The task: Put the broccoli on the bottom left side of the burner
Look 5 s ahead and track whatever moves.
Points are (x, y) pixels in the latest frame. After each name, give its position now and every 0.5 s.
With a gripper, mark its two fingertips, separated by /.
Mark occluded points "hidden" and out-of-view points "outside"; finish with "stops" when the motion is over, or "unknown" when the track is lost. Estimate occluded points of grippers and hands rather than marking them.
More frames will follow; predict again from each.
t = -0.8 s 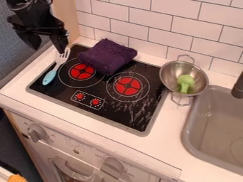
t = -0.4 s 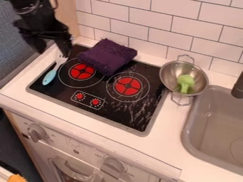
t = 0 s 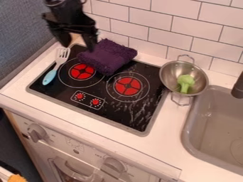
green toy broccoli: (186, 83) (186, 83) (186, 83) (186, 83) (185, 83) (184, 82) (184, 82) (184, 60) (159, 40) (101, 31) (66, 57)
black robot gripper: (66, 47)/(92, 51) (124, 51)/(148, 59) (160, 61)/(184, 71) (167, 71)/(189, 84) (167, 78)/(187, 91) (171, 84)/(189, 93) (172, 85)/(188, 94) (171, 65)/(188, 74) (147, 46)/(165, 55) (91, 37)/(108, 45) (58, 62)/(73, 70)

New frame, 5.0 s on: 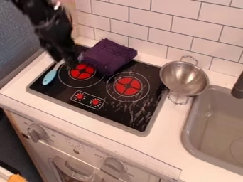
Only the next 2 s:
green toy broccoli: (66, 57) (53, 80) (50, 85) stops
black robot gripper: (58, 62)/(73, 70) (45, 86)/(59, 93) (40, 90)/(58, 98) (35, 74)/(56, 83) (32, 64)/(54, 74)

